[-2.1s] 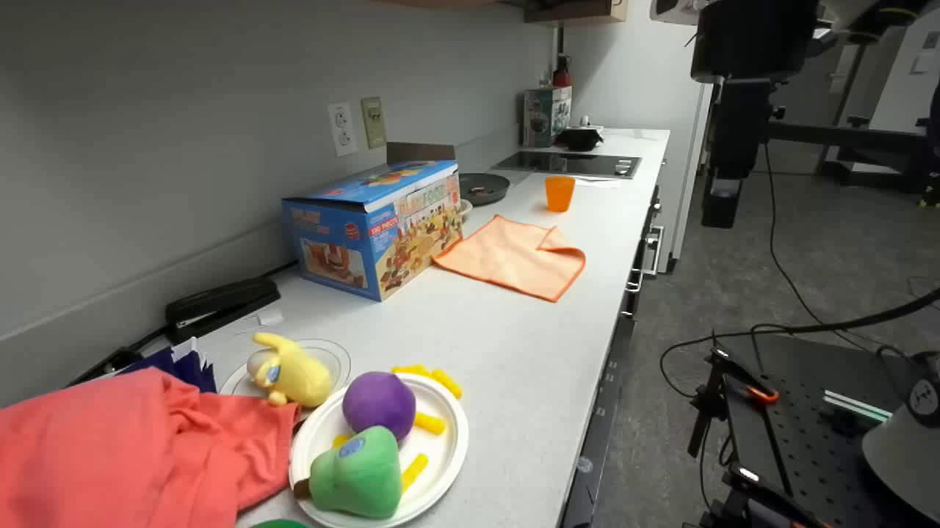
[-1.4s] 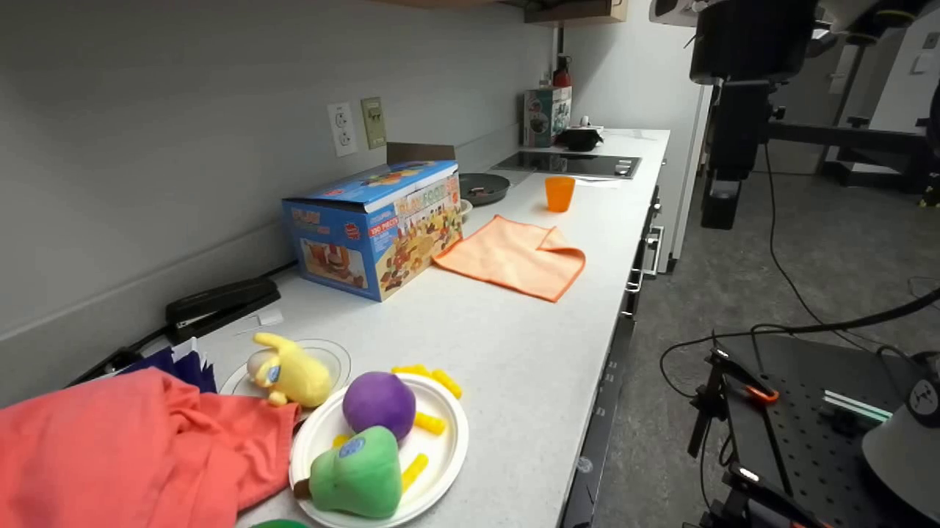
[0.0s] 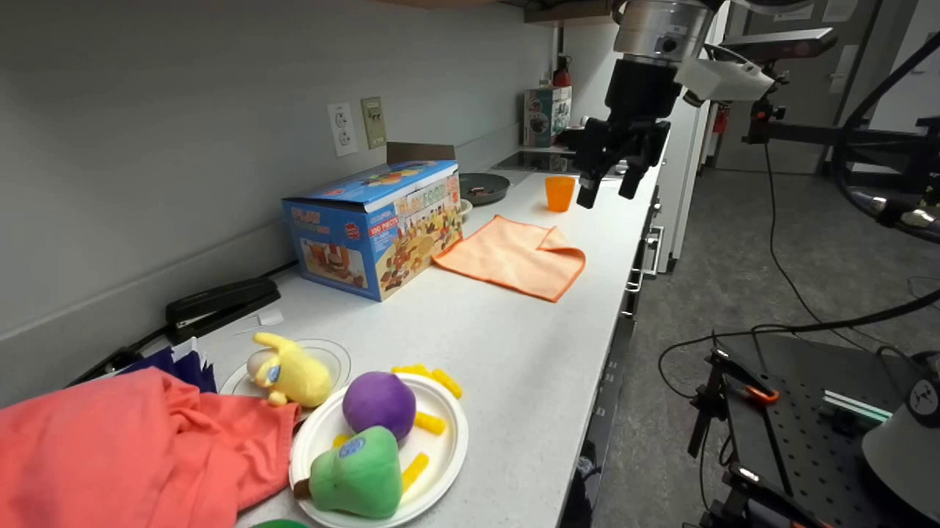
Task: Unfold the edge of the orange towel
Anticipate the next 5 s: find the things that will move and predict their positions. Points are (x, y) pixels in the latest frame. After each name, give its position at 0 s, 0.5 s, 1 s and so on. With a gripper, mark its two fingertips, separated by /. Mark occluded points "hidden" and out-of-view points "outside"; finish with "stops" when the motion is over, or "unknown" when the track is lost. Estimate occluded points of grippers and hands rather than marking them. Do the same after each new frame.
gripper: (624, 196)/(587, 205) (614, 199)/(575, 208) (609, 205)/(568, 210) (590, 193)/(549, 196) (581, 202)/(542, 207) (577, 206)/(539, 212) (572, 213)/(535, 220) (573, 223)/(536, 233) (570, 230)/(532, 238) (568, 237)/(539, 243) (551, 235)/(544, 236)

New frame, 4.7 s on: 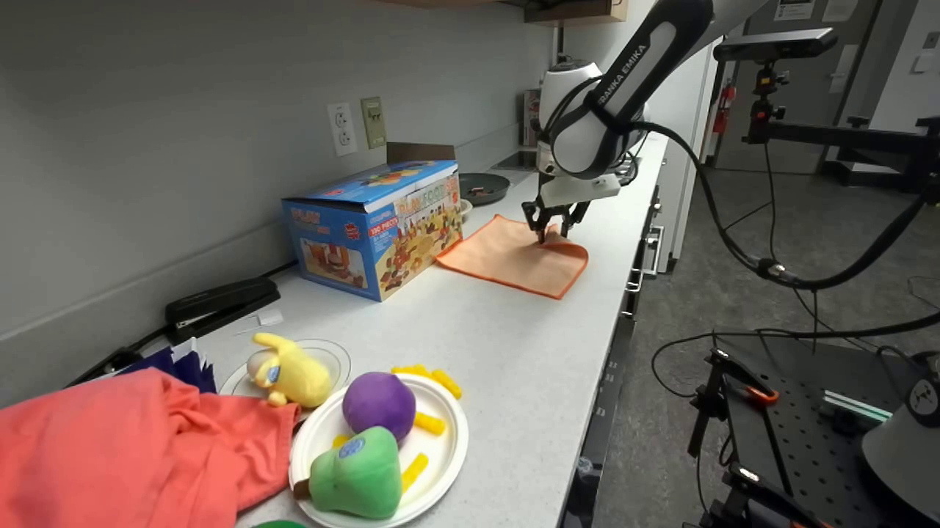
orange towel: (514, 255) (517, 254) (520, 252) (527, 243) stops
gripper: (562, 237)/(540, 241) (548, 235)/(547, 235) (552, 232)/(551, 232) (543, 201)/(542, 201) (566, 216)/(556, 213) (579, 218)/(548, 209) (572, 205)/(538, 194) (552, 212)/(539, 209) (544, 228)/(544, 228) (550, 229)/(550, 229) (565, 217)/(565, 217)

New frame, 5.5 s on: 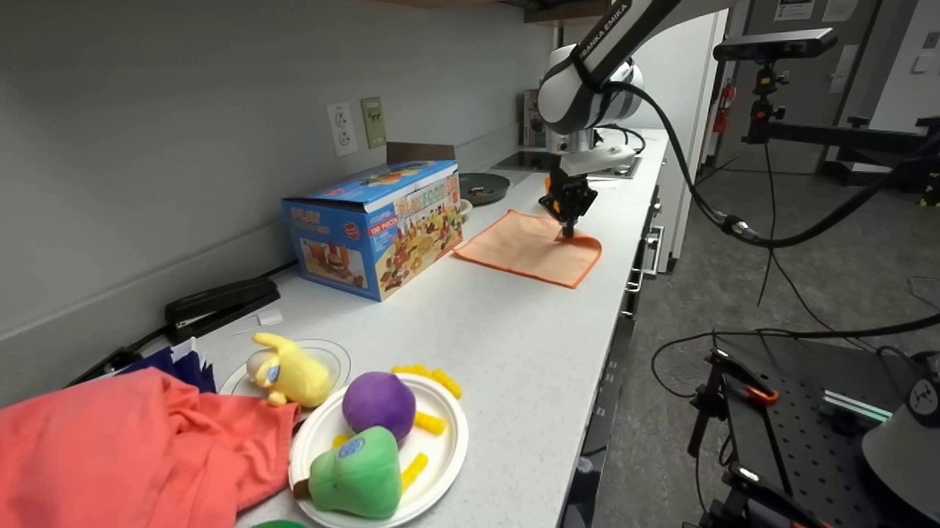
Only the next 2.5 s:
gripper: (568, 234)/(567, 234) (565, 246)/(565, 246) (585, 232)/(584, 232) (596, 221)/(596, 221) (573, 215)/(573, 215) (551, 197)/(538, 199)

